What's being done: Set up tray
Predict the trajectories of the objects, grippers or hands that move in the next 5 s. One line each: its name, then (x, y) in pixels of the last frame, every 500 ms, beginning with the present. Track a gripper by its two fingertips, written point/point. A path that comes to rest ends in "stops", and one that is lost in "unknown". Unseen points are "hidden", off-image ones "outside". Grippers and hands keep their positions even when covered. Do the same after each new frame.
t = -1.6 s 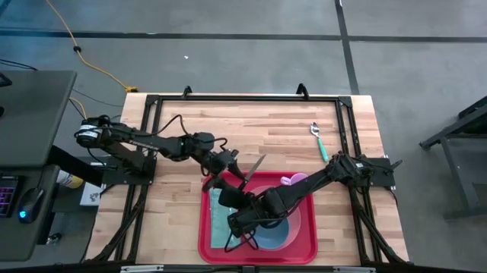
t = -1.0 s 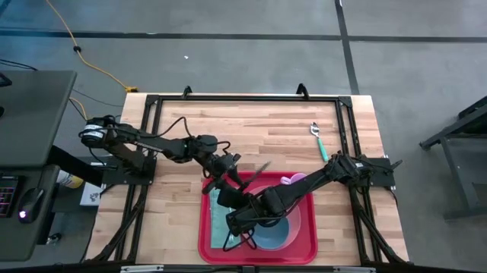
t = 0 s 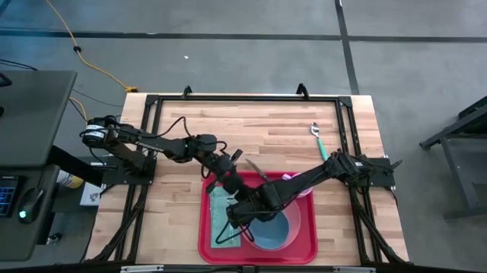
black-handled knife: (266, 177) (265, 177) (264, 177) (263, 177) (263, 177) (263, 177) (263, 177) (263, 176) (262, 176) (262, 175) (252, 173)
robot's left gripper: (244, 187)/(242, 190) (243, 161)/(242, 163) (221, 156)/(219, 158) (199, 168)/(198, 170) (192, 177)/(191, 179) (187, 176)/(185, 178) (182, 175)/(180, 177) stops
robot's right gripper: (241, 193)/(241, 193) (252, 191)/(252, 191) (266, 175)/(266, 175) (266, 182)/(268, 173) (261, 176)/(266, 165) (264, 176)/(269, 165) (268, 185)/(274, 175) (263, 183)/(269, 174) (265, 185)/(271, 176) (266, 180)/(268, 177) (262, 176)/(263, 175)

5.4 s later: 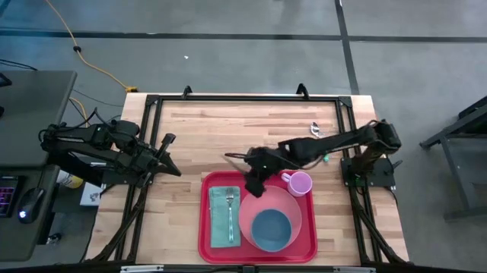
black-handled knife: (243, 172) (230, 187) (215, 196) (205, 204) (203, 204) (208, 196) (216, 198) (215, 206) (215, 211) (214, 214) (209, 215)
robot's left gripper: (181, 174)/(180, 176) (181, 173)/(180, 176) (181, 173)/(180, 175) (180, 170)/(179, 173) (180, 167)/(179, 169) (183, 160)/(182, 162) (187, 142)/(187, 144) (184, 135)/(184, 138) stops
robot's right gripper: (245, 179)/(246, 178) (232, 200)/(232, 199) (221, 199)/(222, 198) (206, 211)/(206, 209) (202, 213)/(202, 211) (207, 200)/(208, 199) (216, 202)/(217, 201) (215, 213)/(216, 213) (216, 216)/(217, 216) (215, 219)/(216, 218) (209, 220)/(214, 217)

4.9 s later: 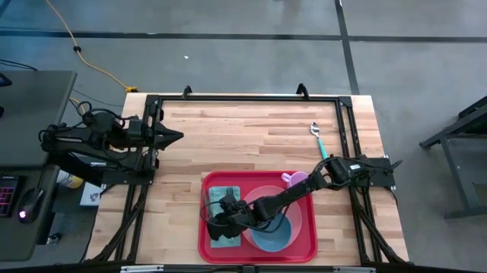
robot's left gripper: (184, 133)/(183, 136) (186, 140)/(185, 143) (187, 144)/(187, 146) (189, 146)/(189, 149) stops
robot's right gripper: (211, 220)/(215, 217) (199, 220)/(202, 215) (209, 201)/(211, 194) (261, 159)/(263, 152) (281, 123)/(286, 117) (307, 125)/(319, 116) (319, 143)/(331, 139) (318, 150)/(329, 146) (316, 148)/(328, 144) (315, 144)/(324, 141) (315, 143)/(322, 141)

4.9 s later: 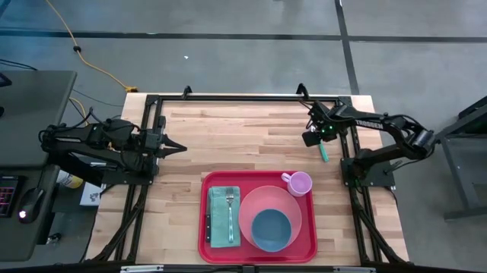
teal-handled spoon: (320, 142) (320, 142) (320, 142) (318, 136) (316, 130) (314, 124) (298, 138) (283, 170) (268, 206) (256, 243) (236, 231)
robot's right gripper: (314, 143)/(321, 140) (314, 145)/(321, 142) (317, 144)/(320, 143) (318, 143)/(319, 143) (317, 140)/(318, 139) (311, 125)/(312, 125) (298, 137)/(299, 136) (271, 177)/(271, 176) (266, 209)/(266, 208) (255, 239)/(255, 238) (227, 222)/(227, 222)

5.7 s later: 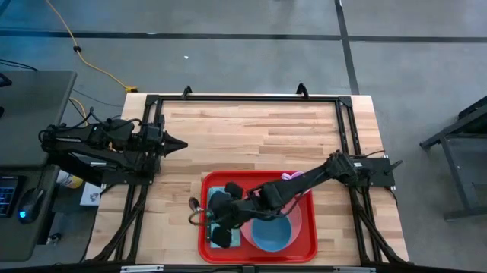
teal-handled spoon: (207, 215) (204, 200) (218, 207) (219, 207) (218, 208) (215, 212) (215, 216) stops
robot's left gripper: (188, 144)/(188, 146) (188, 141)/(188, 144) (188, 135)/(188, 137) (188, 135)/(188, 137) (188, 135)/(188, 137) (188, 134)/(188, 136) (188, 135)/(188, 137) (188, 138)/(188, 140) (188, 142)/(188, 144) (190, 151)/(190, 153) (205, 177)/(205, 179)
robot's right gripper: (210, 217)/(210, 217) (198, 200)/(198, 199) (217, 209)/(218, 209) (217, 211)/(217, 210) (217, 210)/(217, 210) (214, 215)/(214, 215) (218, 215)/(218, 215) (208, 207)/(210, 205) (235, 169)/(238, 163) (298, 127)/(305, 120) (304, 135)/(310, 127)

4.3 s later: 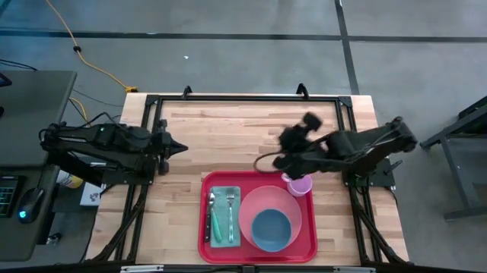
robot's left gripper: (188, 147)/(188, 149) (199, 169)/(199, 171) (206, 186)/(205, 192) (205, 195)/(206, 209) (214, 202)/(217, 212) (211, 199)/(216, 209) (207, 201)/(212, 211) (207, 201)/(211, 212) (211, 216)/(217, 223) (211, 215)/(219, 219) (205, 206)/(215, 209)
robot's right gripper: (278, 135)/(283, 128) (306, 131)/(313, 124) (303, 138)/(309, 129) (302, 140)/(308, 130) (302, 143)/(307, 132) (303, 144)/(307, 132) (307, 141)/(311, 130) (307, 139)/(312, 127) (307, 136)/(314, 126) (304, 140)/(309, 129) (303, 135)/(308, 123)

